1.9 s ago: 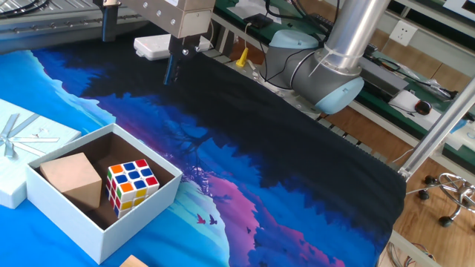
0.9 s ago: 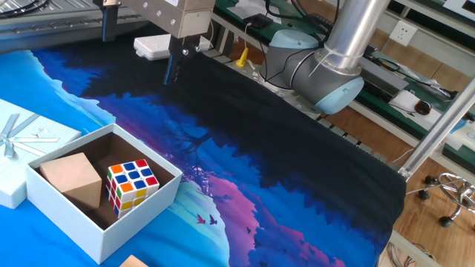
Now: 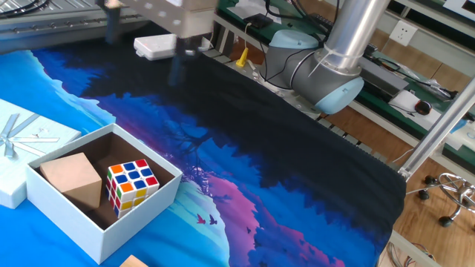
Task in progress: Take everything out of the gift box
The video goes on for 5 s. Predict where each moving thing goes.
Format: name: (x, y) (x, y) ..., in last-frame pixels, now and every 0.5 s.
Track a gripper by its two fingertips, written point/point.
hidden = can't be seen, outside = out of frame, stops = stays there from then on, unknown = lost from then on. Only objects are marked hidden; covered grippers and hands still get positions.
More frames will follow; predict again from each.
robot gripper: (113, 42)/(174, 84) (149, 57)/(200, 86) (165, 65)/(200, 82) (173, 68)/(190, 77) (172, 70)/(182, 74) (167, 71)/(174, 73) (156, 76)/(163, 78) (150, 78)/(156, 80) (147, 78)/(154, 81) (145, 80)/(152, 83) (148, 82)/(154, 85)

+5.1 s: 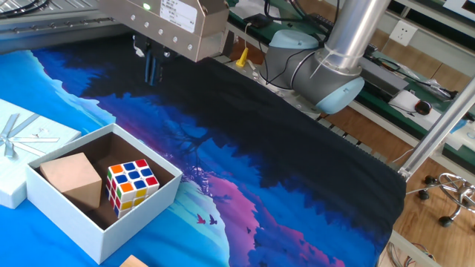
robot gripper: (148, 82)/(154, 85) (150, 83)/(156, 86) (160, 78)/(167, 80) (159, 78)/(165, 81) (152, 81)/(158, 84) (125, 104)/(134, 111) (72, 160)/(97, 181) (74, 165)/(113, 197) (83, 161)/(116, 195) (91, 157)/(119, 192) (95, 158)/(118, 198)

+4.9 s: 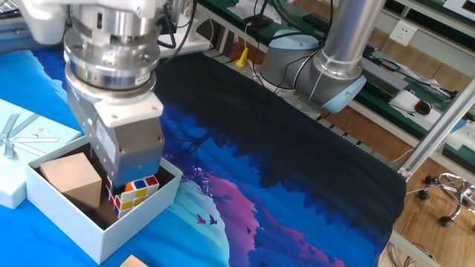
Rubik's cube: (133, 190) (133, 190) (132, 190) (132, 189) (129, 180) (125, 166) (120, 152) (130, 154) (157, 175) (185, 195) (197, 210)
robot gripper: (95, 157)/(118, 195) (94, 163)/(120, 210) (103, 161)/(130, 207) (117, 162)/(138, 200) (118, 155)/(138, 190) (114, 142)/(136, 175) (110, 128)/(133, 161) (120, 131)/(143, 163) (148, 151)/(171, 184) (176, 171)/(200, 205) (188, 185)/(211, 221)

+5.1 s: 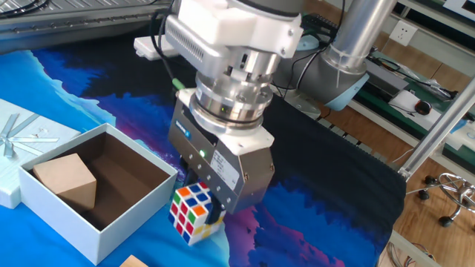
Rubik's cube: (197, 213) (195, 228) stops
wooden cube: (65, 185) (65, 185) (65, 185) (65, 185) (65, 185) (65, 185) (65, 185) (65, 185) (59, 184) (52, 183) (45, 182)
light blue gift box: (98, 191) (98, 191) (97, 191) (97, 191) (97, 191) (97, 191) (97, 191) (97, 191) (92, 188) (85, 185) (78, 182)
light blue lid with ribbon: (24, 149) (24, 149) (24, 149) (24, 149) (24, 149) (24, 149) (24, 149) (24, 149) (21, 147) (17, 145) (13, 143)
robot gripper: (189, 187)/(211, 223) (183, 190)/(221, 232) (178, 168)/(235, 220) (122, 126)/(181, 168) (67, 138)/(105, 172) (56, 147)/(99, 187) (72, 144)/(111, 186) (80, 147)/(118, 187) (69, 150)/(105, 192) (53, 154)/(88, 197) (40, 156)/(74, 202)

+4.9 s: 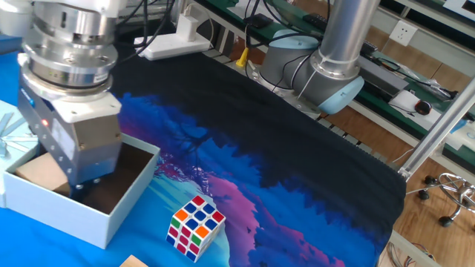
light blue gift box: (79, 182) (73, 179) (71, 179) (71, 179) (71, 182) stops
robot gripper: (41, 156)/(75, 202) (38, 154)/(68, 201) (42, 152)/(73, 200) (45, 149)/(77, 197) (52, 152)/(85, 200) (57, 152)/(91, 197) (51, 148)/(86, 192) (45, 150)/(81, 193) (41, 154)/(75, 197) (37, 157)/(69, 200) (36, 157)/(66, 201)

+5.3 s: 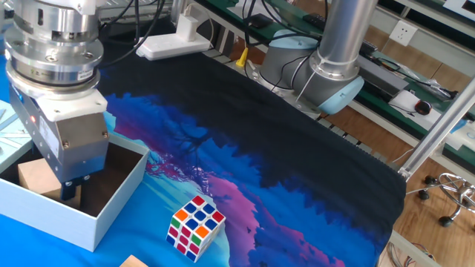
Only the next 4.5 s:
robot gripper: (37, 156)/(68, 200) (49, 153)/(82, 199) (64, 121)/(105, 162) (62, 101)/(107, 138) (54, 83)/(103, 117) (60, 82)/(111, 115) (68, 80)/(120, 111) (72, 88)/(126, 118) (71, 94)/(126, 126) (65, 87)/(118, 123)

